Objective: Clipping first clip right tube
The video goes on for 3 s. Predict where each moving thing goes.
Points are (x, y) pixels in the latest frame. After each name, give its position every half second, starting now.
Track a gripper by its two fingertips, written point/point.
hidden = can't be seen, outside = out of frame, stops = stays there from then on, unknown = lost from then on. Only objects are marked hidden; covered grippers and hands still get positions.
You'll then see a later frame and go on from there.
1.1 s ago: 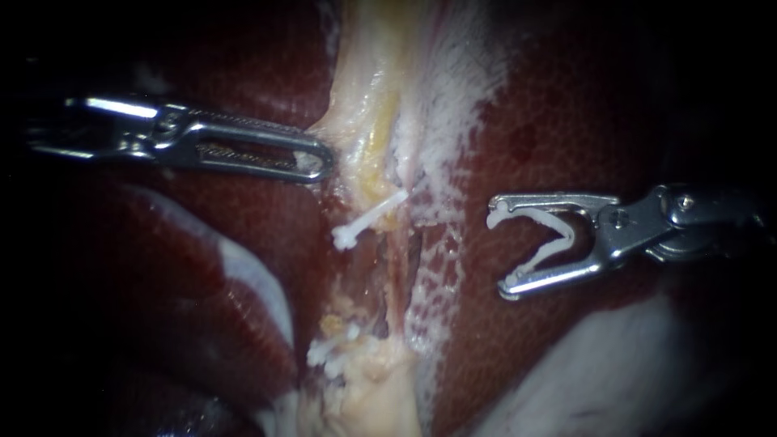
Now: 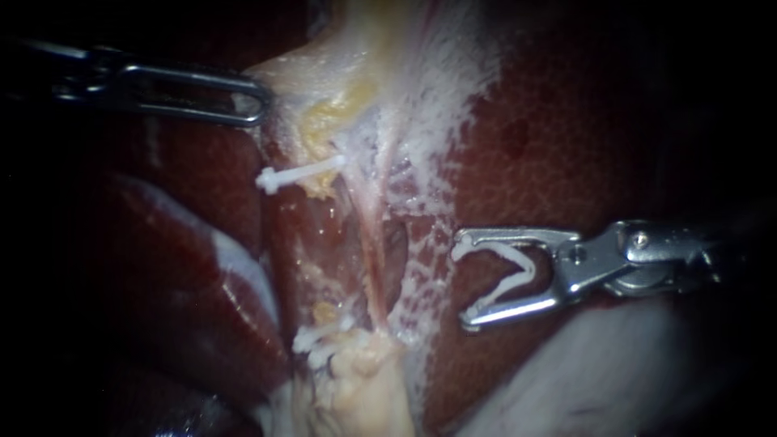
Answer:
white surgical clip: (497, 274) (466, 276) (435, 278) (409, 289) (390, 314) (392, 326) (388, 311)
right gripper: (456, 237)/(463, 323) (426, 241)/(432, 323) (396, 246)/(402, 323) (368, 260)/(376, 335) (345, 288)/(358, 365) (347, 306)/(358, 375) (345, 305)/(348, 341)

